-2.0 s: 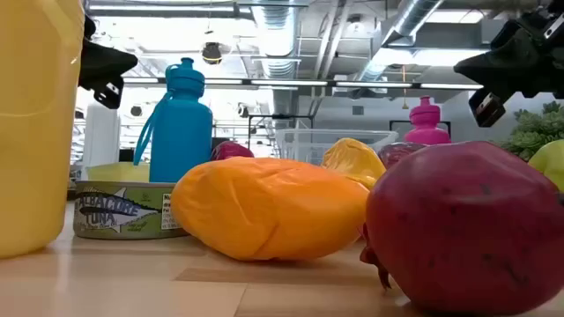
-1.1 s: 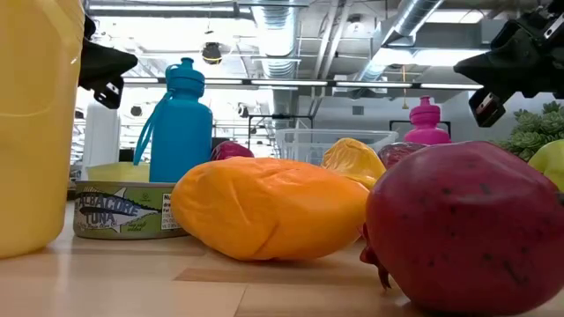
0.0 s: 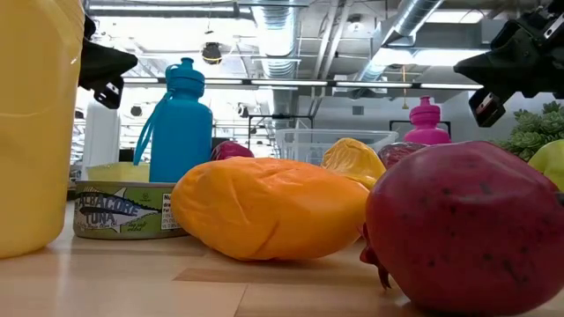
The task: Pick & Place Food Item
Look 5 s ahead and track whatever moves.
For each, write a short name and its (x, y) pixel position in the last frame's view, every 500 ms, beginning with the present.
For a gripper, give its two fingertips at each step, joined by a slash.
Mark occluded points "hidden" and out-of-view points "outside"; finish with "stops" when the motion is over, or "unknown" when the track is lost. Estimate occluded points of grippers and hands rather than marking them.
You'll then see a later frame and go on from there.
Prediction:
robot's left gripper: (137, 63)/(137, 63) (137, 53)/(137, 53) (132, 6)/(132, 6) outside outside outside outside outside outside outside outside
robot's right gripper: (455, 70)/(455, 70) (455, 70)/(455, 70) (455, 70)/(455, 70) (455, 55)/(455, 55) (455, 53)/(455, 53) (455, 52)/(455, 52) (455, 52)/(455, 52) (455, 56)/(455, 56) stops

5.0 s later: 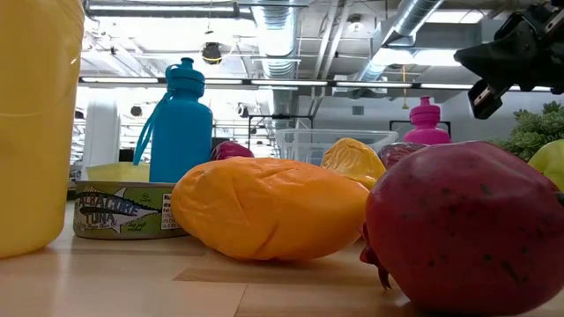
yellow water bottle: (34, 116) (34, 116) (34, 116) (33, 116) (32, 116) (37, 113) (109, 71) (252, 13) (308, 39) (299, 90) (302, 120)
robot's left gripper: outside outside outside outside outside outside outside outside outside (304, 60)/(306, 60) (308, 98)/(310, 97)
robot's right gripper: (454, 58)/(454, 58) (453, 61)/(453, 61) (453, 68)/(453, 68) stops

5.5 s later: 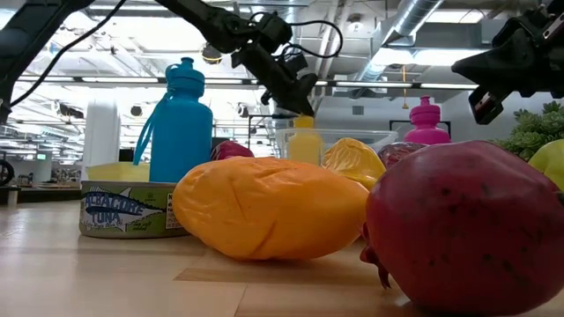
robot's left gripper: (307, 115)/(309, 114) (306, 116)/(308, 116) (306, 121)/(309, 121) (304, 117)/(315, 116) (284, 22)/(297, 13) outside outside outside outside stops
robot's right gripper: (453, 68)/(453, 68) (453, 69)/(453, 69) (449, 71)/(449, 71) (449, 68)/(449, 68) (453, 18)/(453, 18) (452, 4)/(452, 4) (436, 18)/(444, 27) (429, 70)/(439, 76) (415, 85)/(424, 91) (409, 96)/(419, 101) (413, 99)/(418, 102)

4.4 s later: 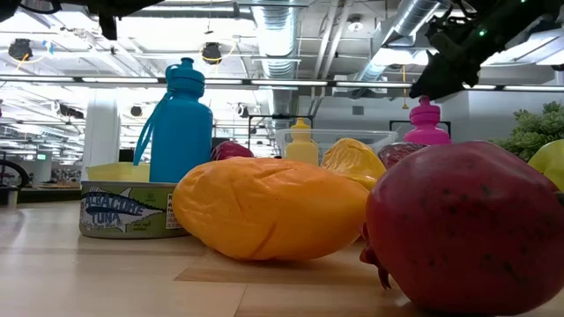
pink water bottle: (427, 148) (427, 148) (426, 147) (383, 77) (355, 83) (342, 122) (339, 137) (336, 152) stops
robot's right gripper: (409, 96)/(419, 101) (412, 99)/(418, 102) (412, 102)/(413, 103) (407, 33)/(408, 36) (348, 50)/(350, 51) (349, 83)/(352, 84) (336, 111)/(338, 112) (333, 118)/(336, 119) (329, 123)/(332, 124) (320, 101)/(333, 105) (309, 15)/(316, 28)

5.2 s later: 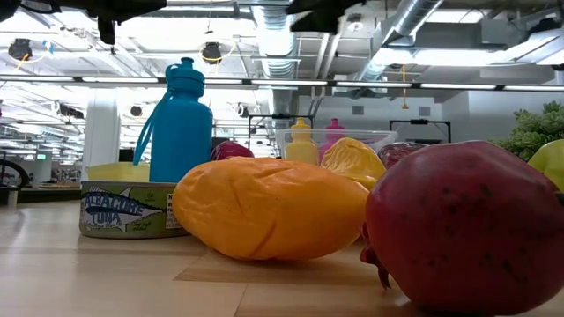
blue water bottle: (181, 137) (181, 137) (181, 137) (181, 137) (179, 136) (243, 101) (307, 67) (314, 100) (308, 122) (308, 142) (308, 148)
purple onion: (232, 166) (232, 166) (232, 166) (232, 166) (232, 166) (245, 166) (257, 166) (258, 166) (238, 169) stops
robot's right gripper: (284, 12)/(288, 28) outside/(199, 19) (174, 24)/(177, 47) (179, 53)/(181, 69) (183, 64)/(183, 67) (234, 15)/(233, 19) (308, 21)/(309, 23) (309, 56)/(311, 58) (304, 78)/(306, 79) (303, 99)/(305, 100) (302, 106)/(304, 107)

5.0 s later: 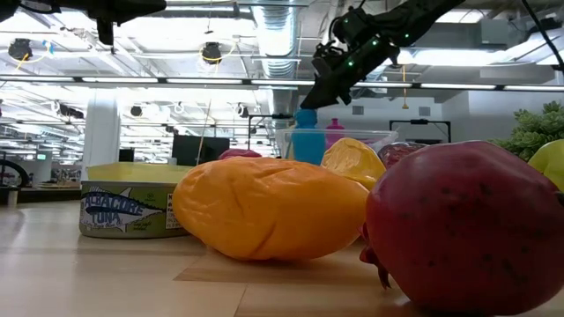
robot's right gripper: (302, 106)/(304, 107) (302, 112)/(304, 114) (300, 113)/(302, 114) (298, 110)/(304, 115) (333, 57)/(337, 67) outside/(482, 7) outside outside outside outside outside

